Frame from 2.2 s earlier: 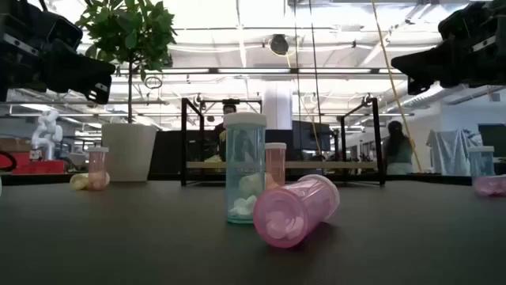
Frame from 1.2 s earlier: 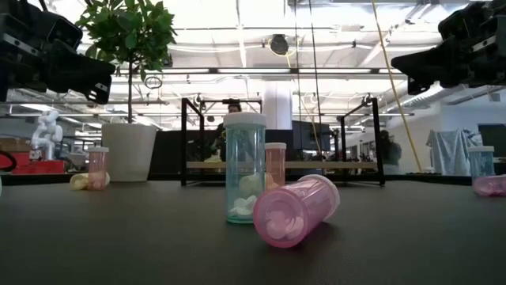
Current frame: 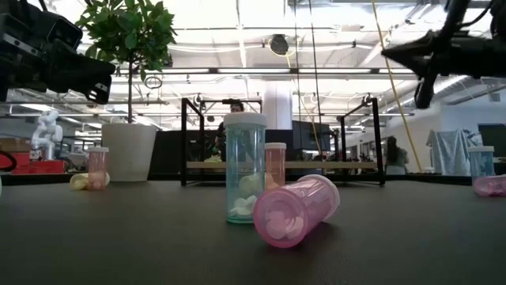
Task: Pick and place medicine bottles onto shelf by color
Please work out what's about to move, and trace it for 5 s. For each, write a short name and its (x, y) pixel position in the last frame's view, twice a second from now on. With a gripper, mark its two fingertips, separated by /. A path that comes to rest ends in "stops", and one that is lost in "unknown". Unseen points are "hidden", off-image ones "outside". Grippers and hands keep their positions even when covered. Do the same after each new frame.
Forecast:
left gripper: (115, 68)/(115, 66) (117, 42)/(116, 40) (127, 11)/(125, 9) (168, 19)/(166, 17) (217, 13)/(215, 11) (198, 38)/(197, 35) (148, 85)/(155, 81) (98, 132)/(113, 126) (90, 148)/(107, 144) (91, 157)/(111, 155) (92, 162)/(112, 162)
right gripper: (381, 54)/(381, 51) (366, 51)/(366, 49) (350, 28)/(350, 26) outside (326, 23)/(327, 21) (306, 14)/(306, 10) (293, 31)/(291, 20) (280, 49)/(277, 30) (279, 54)/(274, 35) (280, 56)/(274, 38) (281, 57)/(274, 40)

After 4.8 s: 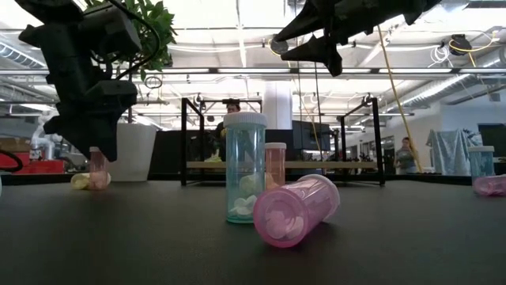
orange pill bottle: (99, 168) (98, 167) (151, 109) (217, 76) (232, 112) (234, 136) (227, 150) (225, 152) stops
left gripper: (92, 162)/(113, 162) (92, 162)/(110, 163) (145, 104)/(162, 104) (214, 74)/(227, 71) (234, 109)/(245, 107) (234, 132)/(241, 131) (225, 151)/(231, 149) (224, 154)/(230, 152) (224, 154)/(230, 151) (224, 154)/(230, 151) (221, 146)/(229, 145)
right gripper: (281, 57)/(274, 40) (281, 57)/(274, 40) (296, 45)/(292, 27) (318, 37)/(315, 19) (324, 52)/(321, 37) (324, 65)/(318, 53) stops

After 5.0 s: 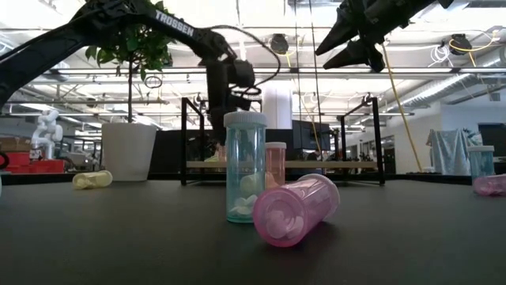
yellow pill bottle: (92, 180) (92, 180) (92, 180) (92, 180) (93, 180) (93, 180) (93, 180) (93, 179) (124, 154) (218, 62) (234, 1)
left gripper: (221, 146)/(229, 145) (232, 104)/(237, 101) (210, 51)/(229, 41) (139, 75)/(164, 67) (82, 151)/(107, 154) (81, 179)/(106, 184) (85, 178)/(108, 185) (89, 177)/(110, 186) (120, 151)/(141, 154) (217, 72)/(221, 53) (240, 9)/(238, 0)
right gripper: (323, 67)/(315, 54) (323, 66)/(316, 51) (326, 57)/(321, 42) (331, 58)/(329, 40) (326, 69)/(321, 48) (316, 76)/(309, 53) (310, 69)/(304, 45) (303, 63)/(300, 37) (298, 49)/(294, 19) (285, 45)/(285, 8) (274, 13)/(283, 0)

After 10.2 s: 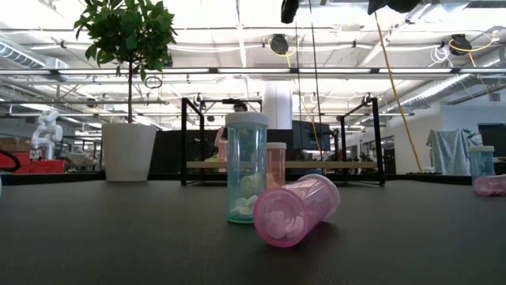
yellow pill bottle: hidden hidden (258, 47) (253, 138) (252, 147) (251, 152) stops
left gripper: outside outside (251, 42)/(263, 37) (248, 133)/(258, 130) (247, 142)/(257, 139) (246, 147)/(255, 144) (244, 142)/(255, 139) (242, 138)/(255, 134) (240, 102)/(254, 97) (237, 72)/(251, 60) (224, 61)/(229, 44)
right gripper: outside (256, 47)/(248, 13) (274, 53)/(264, 22) (294, 64)/(277, 41) (310, 55)/(299, 33) (309, 55)/(298, 34) (307, 58)/(297, 36) (305, 61)/(296, 39) (302, 58)/(298, 38) (306, 64)/(305, 46) (321, 103)/(315, 86)

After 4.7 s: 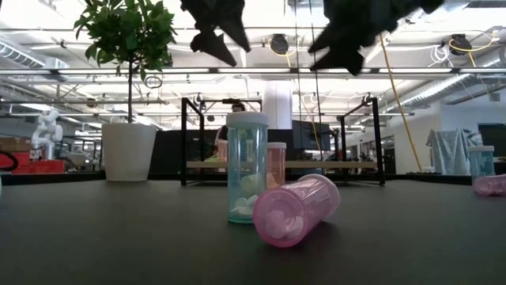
pink pill bottle: (297, 211) (297, 211) (297, 211) (297, 211) (297, 211) (297, 211) (327, 213) (347, 214) stops
left gripper: (236, 66)/(250, 51) (217, 57)/(215, 39) (187, 15)/(206, 9) (179, 20)/(190, 0) (160, 16)/(174, 9) (157, 18)/(168, 0) (161, 26)/(178, 11) (164, 30)/(184, 14) (166, 22)/(185, 5) (171, 13)/(186, 2) (174, 10)/(186, 0)
right gripper: (309, 69)/(308, 51) (330, 126)/(320, 109) (405, 158)/(395, 133) (281, 164)/(276, 158) (252, 150)/(247, 142) (260, 180)/(247, 187) (265, 195)/(256, 192) (268, 205)/(262, 195) (263, 188)/(250, 185) (259, 162)/(240, 167) (247, 157)/(233, 164)

